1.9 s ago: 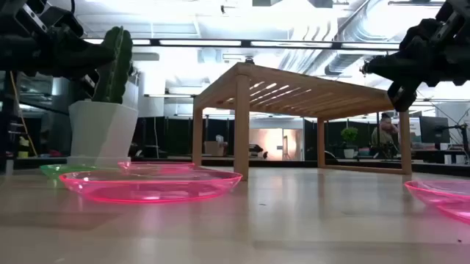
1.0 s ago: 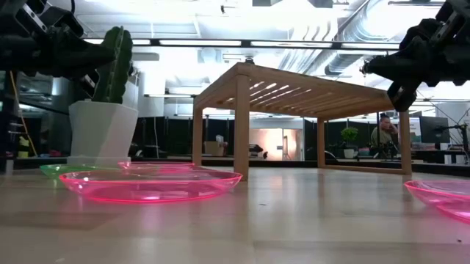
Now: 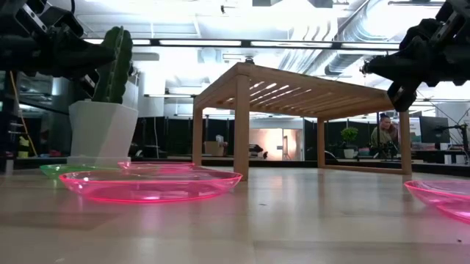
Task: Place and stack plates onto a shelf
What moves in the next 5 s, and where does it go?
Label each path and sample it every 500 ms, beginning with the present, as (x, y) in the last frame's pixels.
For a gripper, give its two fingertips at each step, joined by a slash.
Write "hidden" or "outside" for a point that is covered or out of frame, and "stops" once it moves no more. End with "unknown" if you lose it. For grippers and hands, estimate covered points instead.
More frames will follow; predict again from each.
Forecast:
pink translucent plate: (467, 200) (467, 200) (467, 200) (467, 200) (467, 200) (467, 200) (467, 200) (467, 200) (468, 202) (450, 187) hidden
robot's right gripper: (369, 67)/(369, 67) (369, 67)/(369, 67) (368, 67)/(368, 67) (374, 5)/(374, 5) outside outside outside outside outside outside (447, 2)/(447, 2)

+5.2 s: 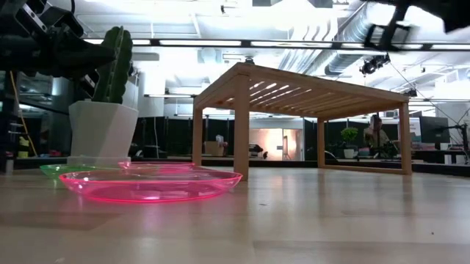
pink translucent plate: hidden (290, 1) (325, 67) hidden hidden hidden hidden hidden hidden hidden hidden
robot's left gripper: (116, 46)/(116, 46) (116, 46)/(116, 46) (116, 46)/(116, 46) (116, 46)/(116, 46) (116, 46)/(115, 46) (116, 46)/(116, 46) (116, 44)/(116, 44) (117, 16)/(117, 16) stops
robot's right gripper: outside (311, 11)/(311, 11) (351, 56)/(351, 56) (357, 86)/(357, 86) (360, 90)/(361, 90) (336, 16)/(339, 28) outside/(391, 2) outside outside outside outside

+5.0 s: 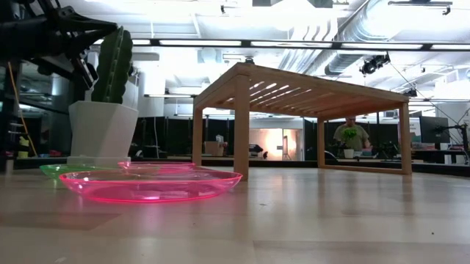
green translucent plate: hidden hidden hidden (274, 13) (273, 67) (273, 81) (272, 85) stops
robot's left gripper: (117, 17)/(117, 17) (118, 18)/(118, 18) (118, 19)/(118, 19) (118, 18)/(118, 18) outside outside outside outside (132, 12)/(133, 1) (51, 104)/(68, 96) (59, 139)/(77, 136)
robot's right gripper: outside outside outside (298, 20)/(298, 20) (293, 70)/(293, 70) (294, 72)/(294, 72) (291, 67)/(299, 76) outside/(309, 14) outside outside/(324, 5) outside/(324, 5)

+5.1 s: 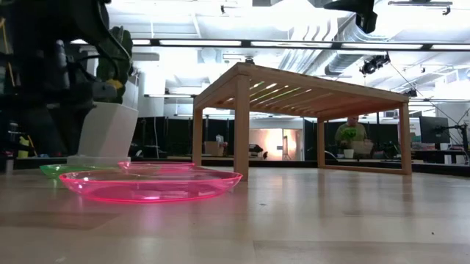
green translucent plate: (98, 173) (100, 173) (106, 173) (100, 155) (121, 57) (191, 30) (256, 57) (264, 79) (267, 86) stops
pink translucent plate: (151, 186) (151, 186) (151, 186) (156, 188) stops
robot's left gripper: (58, 144)/(76, 142) (63, 153)/(81, 152) (66, 159)/(78, 159) (73, 134)/(73, 134) (87, 62)/(87, 62) (178, 11)/(178, 11) (229, 51)/(229, 50) (238, 62)/(238, 62) (231, 67)/(236, 64) (221, 27)/(227, 17) (169, 51)/(172, 42)

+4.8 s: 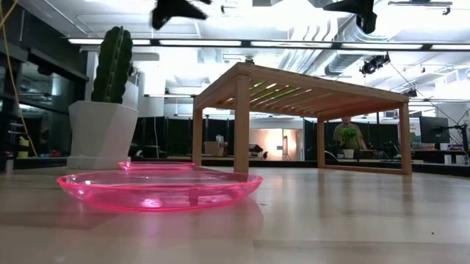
pink translucent plate: (156, 168) (156, 168) (156, 168) (156, 168) (156, 168) (149, 148) (150, 50) (230, 36) (285, 55) (339, 74) hidden
robot's left gripper: (207, 9)/outside (150, 110)/(150, 110) (157, 148)/(158, 152) (158, 156)/(159, 161) (157, 161)/(158, 164) (156, 125)/(156, 125) (149, 2)/(149, 2) (254, 5)/(254, 5) (322, 39)/(322, 39) (336, 65)/(336, 65) (334, 66)/(338, 68)
robot's right gripper: outside/(323, 7) outside/(323, 9) outside/(323, 11) outside/(323, 12) outside/(323, 12) outside/(323, 11) outside outside outside outside outside

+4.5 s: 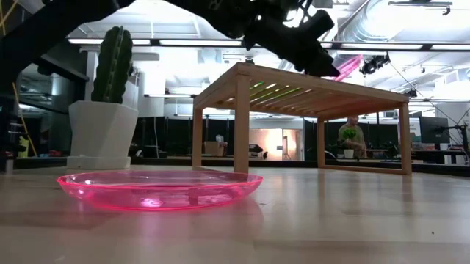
pink translucent plate: (159, 190) (159, 190) (159, 190) (159, 190) (159, 190) (159, 190) (144, 190) (137, 191) (137, 191) (127, 193) (180, 210)
robot's left gripper: (336, 65)/(336, 65) (334, 66)/(338, 68) (316, 22)/(322, 20) outside outside outside stops
robot's right gripper: outside outside outside outside (331, 6)/(336, 31) (260, 99)/(278, 123) (224, 157)/(250, 173) (221, 167)/(246, 180) (215, 179)/(240, 191) (225, 187)/(227, 188) (272, 76)/(272, 76)

